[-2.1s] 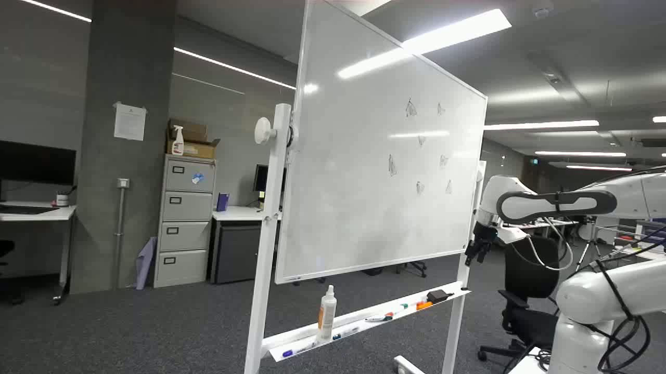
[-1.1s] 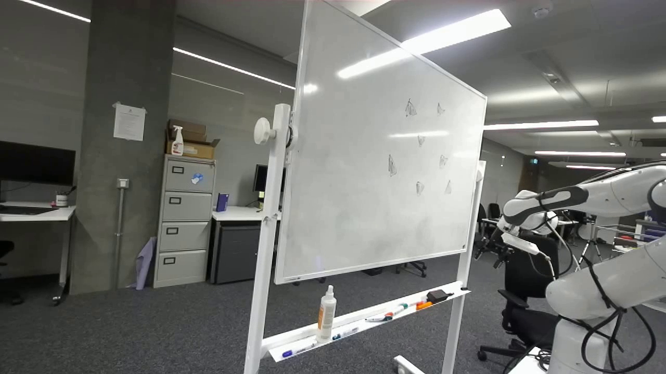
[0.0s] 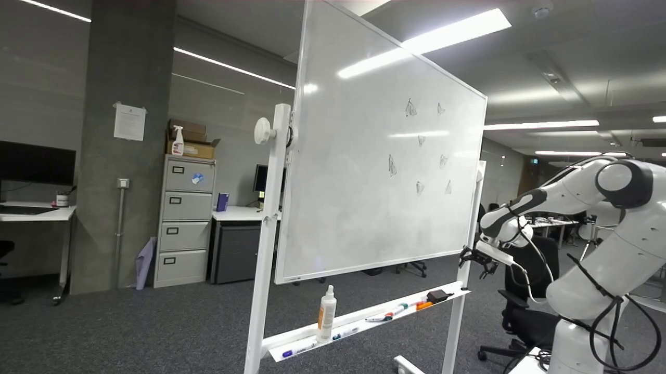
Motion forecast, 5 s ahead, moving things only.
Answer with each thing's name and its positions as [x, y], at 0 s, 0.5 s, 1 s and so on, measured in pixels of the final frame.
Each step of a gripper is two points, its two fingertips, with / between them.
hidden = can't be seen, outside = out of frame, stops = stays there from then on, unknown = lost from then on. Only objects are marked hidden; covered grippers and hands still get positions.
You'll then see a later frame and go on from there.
black whiteboard eraser: [437, 296] [437, 296] [437, 296] [437, 296] [437, 296] [437, 296] [437, 296] [438, 296] [446, 296] [454, 296] [464, 294]
gripper: [480, 278]/[461, 268] [468, 287]/[450, 276] [458, 292]/[444, 280] [452, 295]/[438, 283] [447, 294]/[434, 281] [446, 297]/[432, 284] [446, 300]/[433, 288] [443, 300]/[434, 293] [443, 300]/[435, 293] [452, 297]/[444, 290] [473, 300]/[462, 293]

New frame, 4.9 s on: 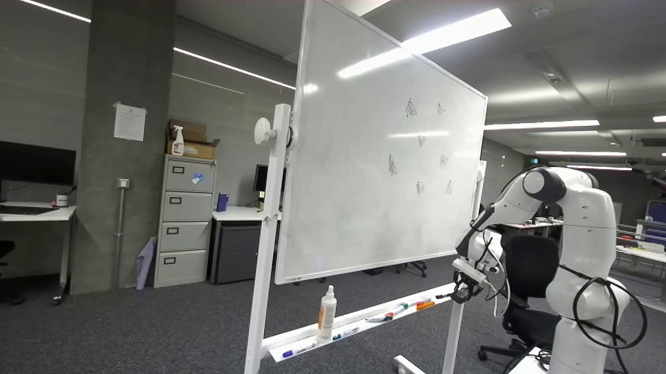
black whiteboard eraser: [460, 296] [475, 287] [474, 264] [472, 243] [467, 222] [462, 202] [463, 201] [463, 201] [462, 198] [462, 193] [460, 191]
gripper: [466, 299]/[456, 292] [480, 290]/[469, 284] [479, 267]/[468, 261] [477, 245]/[467, 241] [472, 220]/[462, 217] [467, 203]/[458, 201] [467, 202]/[458, 200] [467, 202]/[458, 200] [467, 199]/[458, 197] [465, 194]/[458, 191] [462, 193]/[456, 190]

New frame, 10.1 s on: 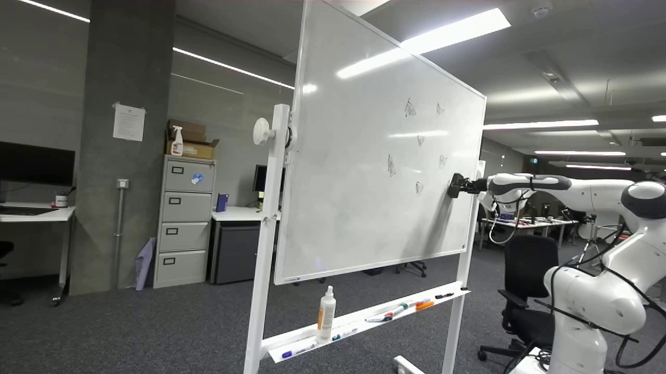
black whiteboard eraser: [456, 186] [453, 186] [448, 187] [443, 188] [442, 188] [446, 188] [452, 188] [457, 188] [454, 187] [446, 189] [436, 192]
gripper: [458, 189]/[453, 185] [455, 189]/[450, 186] [449, 190]/[444, 188] [445, 190]/[440, 189] [444, 191]/[440, 189] [447, 190]/[443, 188] [456, 190]/[452, 187] [459, 190]/[454, 188] [456, 190]/[452, 188] [449, 191]/[445, 189] [437, 195]/[434, 194]

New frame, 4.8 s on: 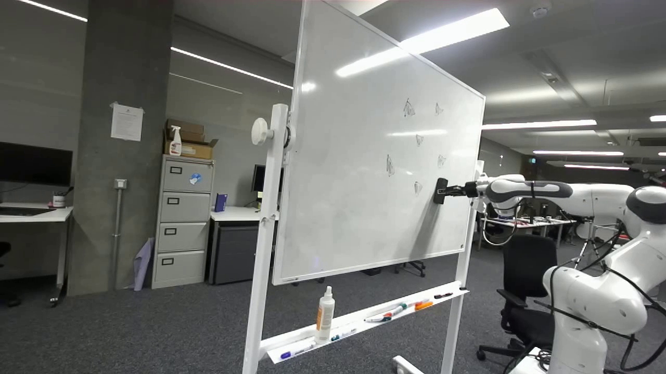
black whiteboard eraser: [440, 191] [429, 192] [435, 193] [442, 193] [444, 193] [444, 193] [444, 193] [444, 193] [437, 194] [428, 194] [420, 194]
gripper: [442, 194]/[438, 192] [432, 195]/[429, 194] [435, 196]/[430, 195] [445, 195]/[439, 194] [447, 196]/[441, 195] [447, 196]/[441, 195] [447, 196]/[441, 195] [447, 196]/[441, 195] [442, 198]/[436, 197] [431, 197]/[426, 197] [420, 197]/[415, 197]

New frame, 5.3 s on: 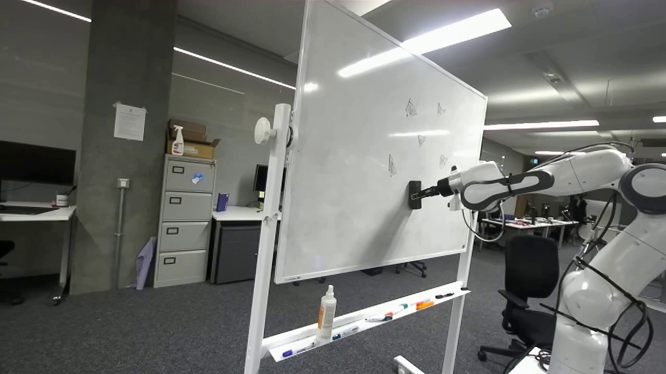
black whiteboard eraser: [415, 194] [415, 194] [421, 191] [428, 187] [429, 186] [414, 193] [401, 199] [401, 201] [401, 202] [401, 201] [400, 195]
gripper: [417, 196]/[412, 197] [418, 196]/[412, 197] [424, 193]/[418, 193] [435, 187]/[429, 186] [435, 186]/[428, 185] [419, 192]/[413, 193] [402, 200]/[398, 202] [402, 205]/[399, 207] [402, 204]/[400, 207] [402, 205]/[400, 208] [400, 191]/[397, 195]

